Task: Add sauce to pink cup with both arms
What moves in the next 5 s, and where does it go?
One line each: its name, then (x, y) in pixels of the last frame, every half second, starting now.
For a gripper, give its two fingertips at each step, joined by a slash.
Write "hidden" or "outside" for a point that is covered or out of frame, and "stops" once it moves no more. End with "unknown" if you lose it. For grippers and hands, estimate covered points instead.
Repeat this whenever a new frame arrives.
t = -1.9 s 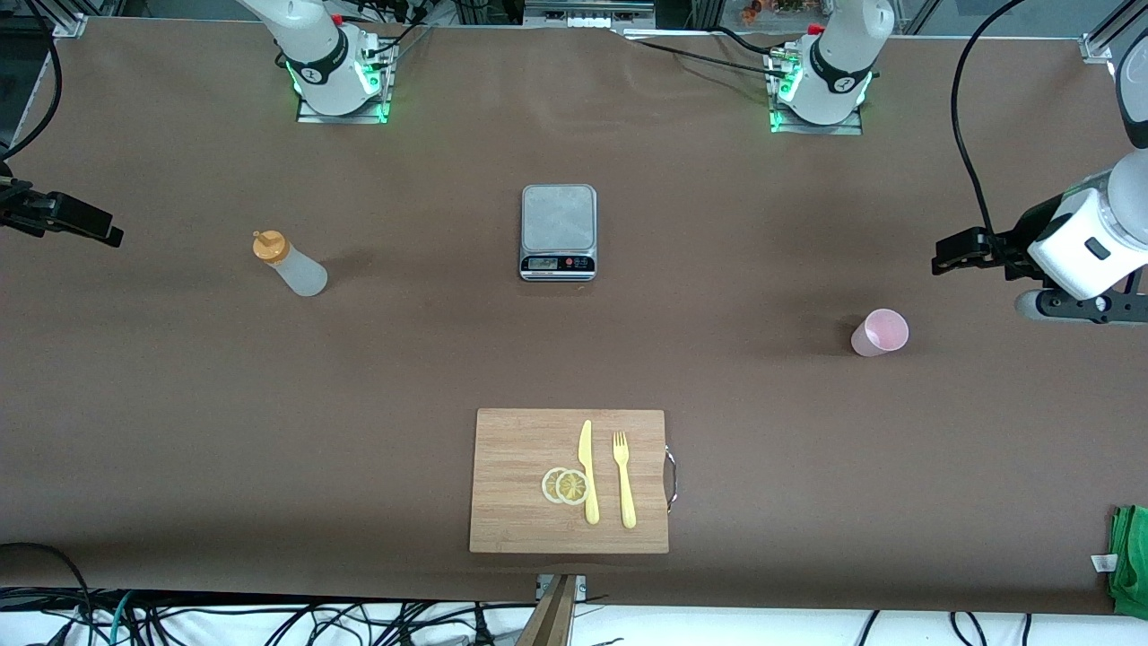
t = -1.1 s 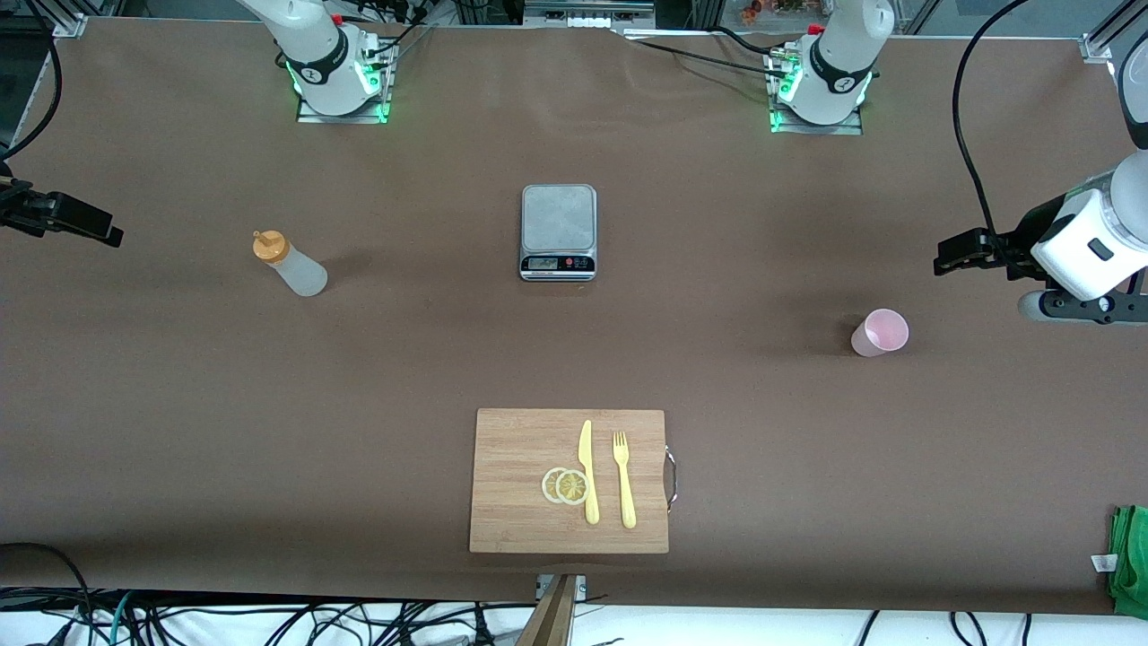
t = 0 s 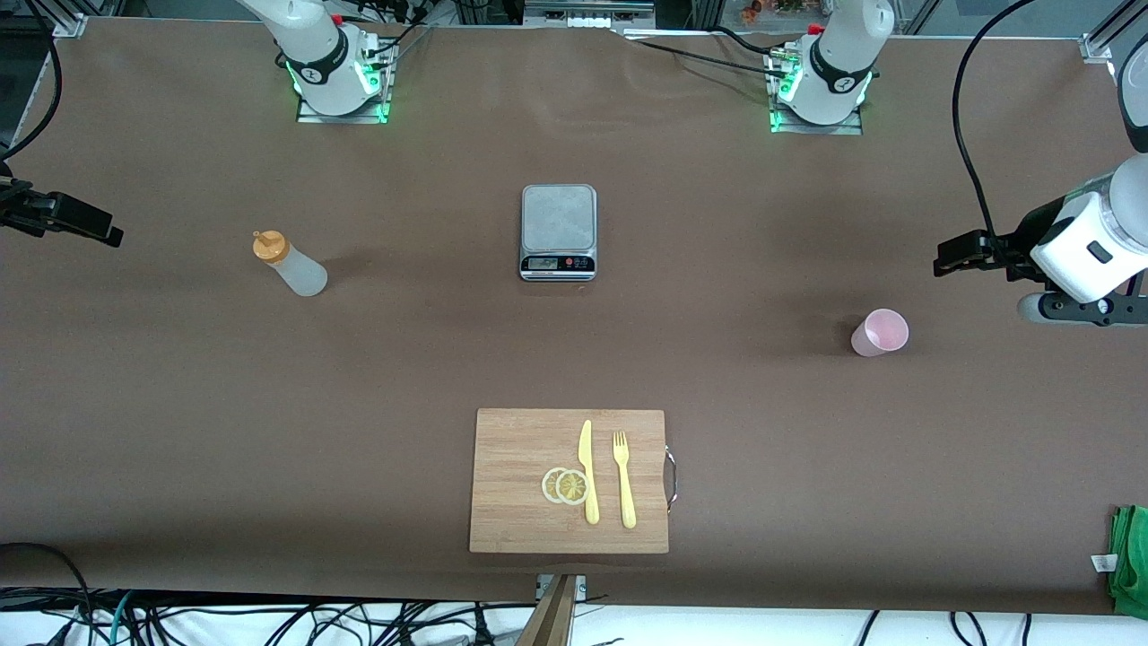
pink cup: (879, 332) (879, 332) (879, 332) (879, 332) (879, 332) (879, 332) (879, 332) (879, 332) (879, 332) (879, 329) (824, 317)
robot's left gripper: (938, 269)/(1005, 272) (938, 269)/(1005, 272) (938, 269)/(1005, 272) (938, 269)/(1004, 272) (939, 270)/(1005, 274) (943, 278)/(1008, 280) (966, 324)/(1021, 326) (915, 338)/(963, 341) (887, 323)/(932, 327) (889, 321)/(914, 323) (894, 328)/(895, 328)
robot's right gripper: (45, 230)/(115, 239) (45, 230)/(115, 239) (45, 230)/(115, 239) (45, 229)/(115, 239) (45, 229)/(115, 239) (45, 229)/(116, 239) (46, 230)/(116, 239) (60, 241)/(130, 241) (104, 258)/(147, 220) (152, 264)/(167, 213) (208, 281)/(209, 231)

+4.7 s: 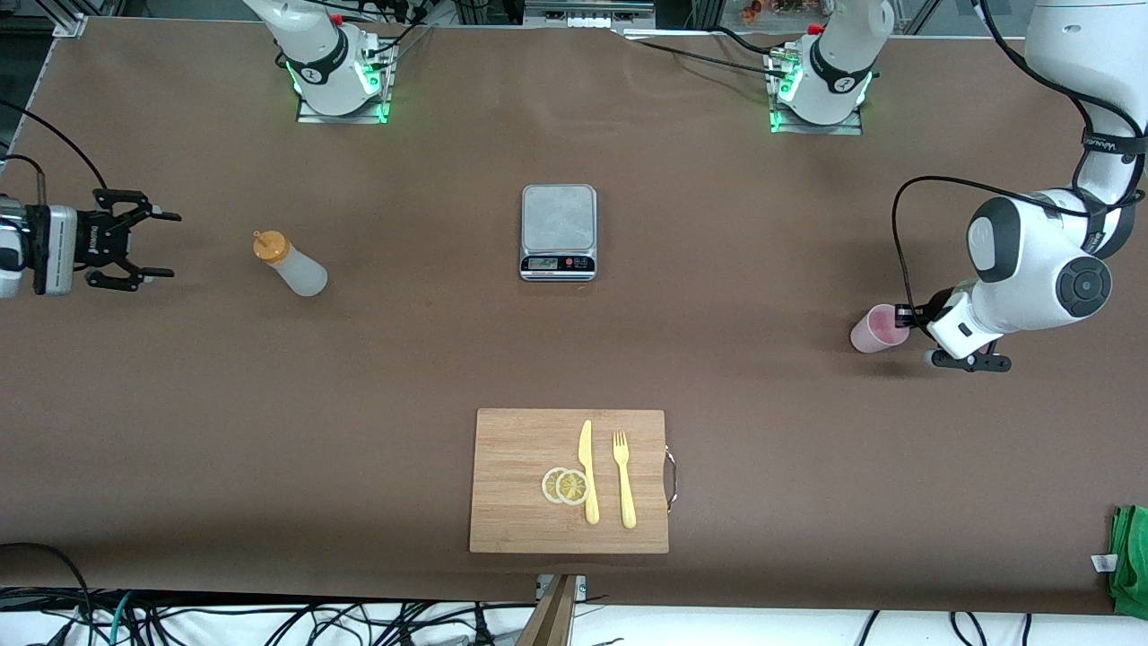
pink cup: (879, 328) (783, 308) (684, 275) (585, 203) hidden hidden hidden (558, 199) stops
sauce bottle with orange cap: (291, 264) (291, 264) (291, 264) (291, 264) (291, 264) (292, 266) (289, 272) (283, 280) (315, 276) (362, 258) (406, 233)
robot's left gripper: (896, 322)/(905, 323) (855, 326)/(856, 326) (704, 269)/(705, 269) (601, 200)/(603, 200) (574, 188)/(576, 188) (569, 191)/(578, 191) (546, 196)/(590, 192) (630, 248)/(687, 242) (820, 321)/(878, 317) (902, 320)/(967, 316) (947, 310)/(1014, 305)
robot's right gripper: (173, 271)/(180, 220) (234, 288)/(233, 239) (277, 290)/(272, 244) (292, 287)/(285, 243) (305, 287)/(297, 244) (312, 283)/(306, 252) (311, 284)/(306, 261) (304, 300)/(297, 272) (320, 294)/(310, 265) (371, 283)/(365, 253) (419, 248)/(418, 217)

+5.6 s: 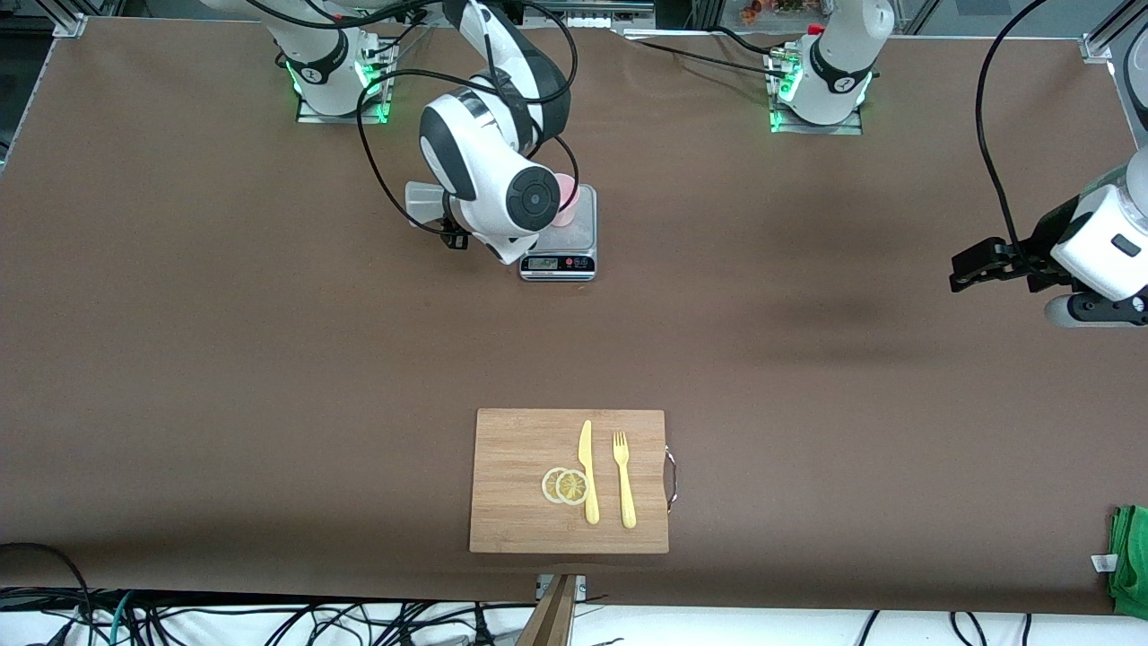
sauce bottle with orange cap: (459, 203) (467, 198) (475, 193) (478, 191) (467, 207) (456, 222) (378, 257) (324, 270) (311, 272) stops
robot's right gripper: (440, 218)/(443, 188) (450, 209)/(454, 179) (458, 203)/(463, 175) (457, 200)/(462, 171) (471, 211)/(475, 180) (446, 245)/(445, 212) (391, 284)/(384, 249) (339, 287)/(330, 255) (335, 286)/(326, 258) (337, 288)/(328, 261) (337, 297)/(330, 270)

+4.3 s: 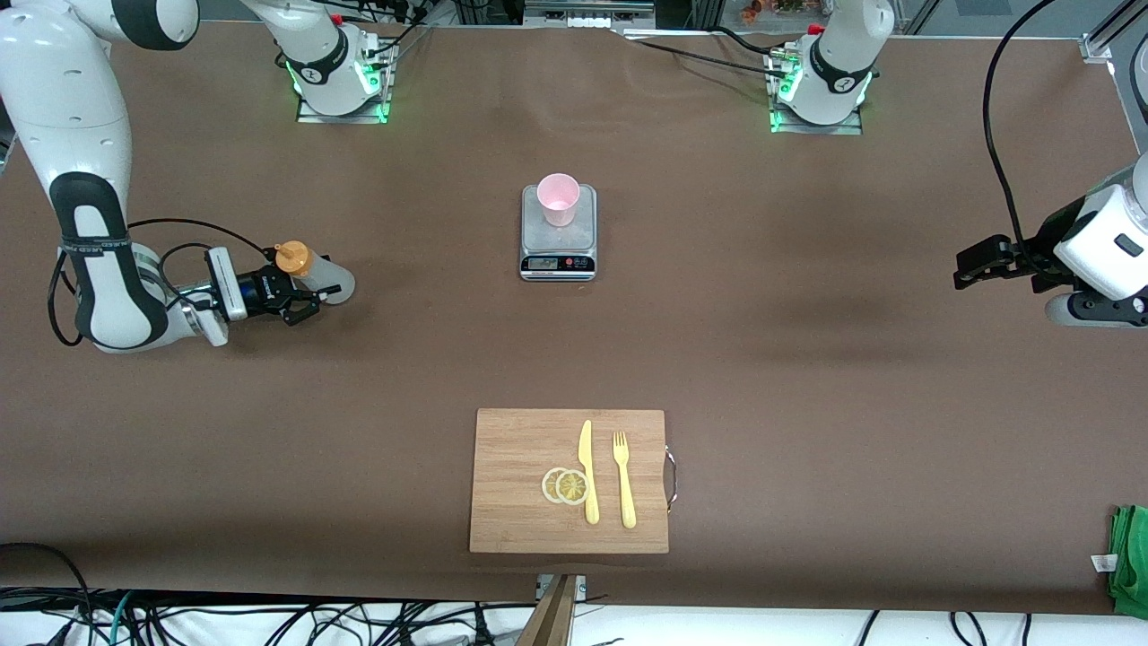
robot's right gripper: (339, 285)/(330, 258) (334, 296)/(327, 269) (335, 301)/(327, 268) (319, 308)/(308, 264) (243, 293)/(232, 246) (155, 273)/(165, 223) (143, 261)/(183, 225) (109, 249)/(171, 238) (93, 223)/(161, 227) (71, 232)/(140, 239) (59, 232)/(129, 241)

